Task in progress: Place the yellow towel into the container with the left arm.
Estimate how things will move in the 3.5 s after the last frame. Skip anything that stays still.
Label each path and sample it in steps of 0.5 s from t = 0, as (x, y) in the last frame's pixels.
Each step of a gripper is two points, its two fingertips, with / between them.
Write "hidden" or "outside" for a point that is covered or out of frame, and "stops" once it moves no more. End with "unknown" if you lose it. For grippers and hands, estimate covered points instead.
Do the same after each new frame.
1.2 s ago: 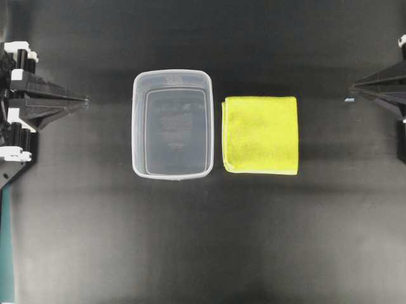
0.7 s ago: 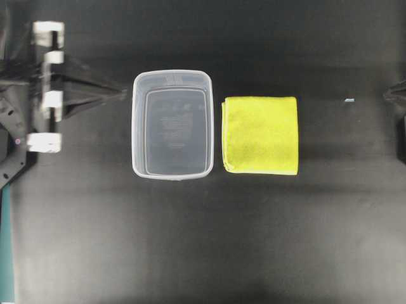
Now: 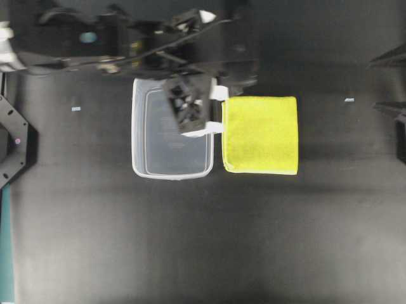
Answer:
yellow towel: (260, 135) (260, 135) (260, 135) (261, 137) (244, 124) (224, 116) (201, 114) (179, 112)
robot's left gripper: (241, 82)/(242, 89) (265, 77)/(265, 121) (262, 111)/(260, 149) (264, 133)/(263, 141) (284, 118)/(284, 126) (202, 98)/(201, 106) (169, 99)/(168, 106) (170, 100)/(169, 108)
robot's right gripper: (378, 110)/(371, 59) (387, 98)/(384, 46) (404, 93)/(399, 40) (404, 93)/(400, 40) (405, 93)/(401, 39) outside/(402, 39) outside/(401, 40) outside/(403, 39)

